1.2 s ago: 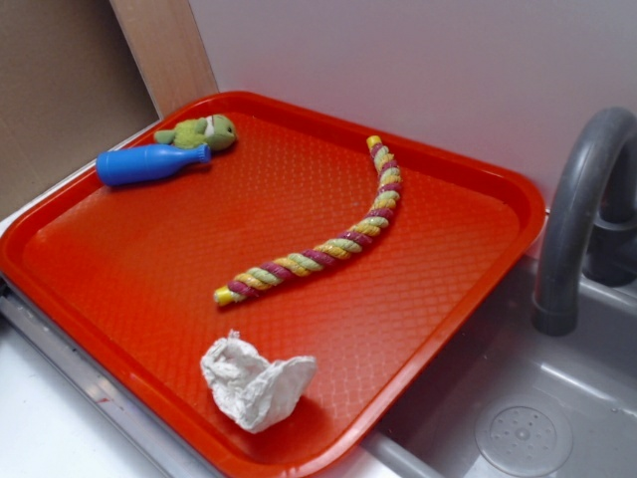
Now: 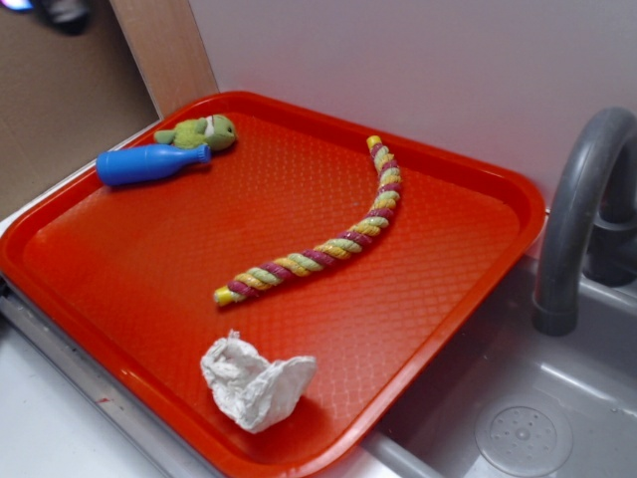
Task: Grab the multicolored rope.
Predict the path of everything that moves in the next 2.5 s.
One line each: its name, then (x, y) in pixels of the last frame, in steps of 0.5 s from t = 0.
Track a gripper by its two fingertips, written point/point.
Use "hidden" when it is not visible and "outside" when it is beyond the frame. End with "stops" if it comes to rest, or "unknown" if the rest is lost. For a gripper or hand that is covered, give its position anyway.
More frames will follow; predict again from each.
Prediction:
multicolored rope: (340, 246) (340, 246) (340, 246) (340, 246) (311, 216) (238, 139)
robot's right gripper: outside/(101, 12) (247, 54)/(304, 73) (295, 178)/(345, 209) (311, 234)/(355, 271) (308, 243)/(330, 263) (235, 123)/(258, 134)

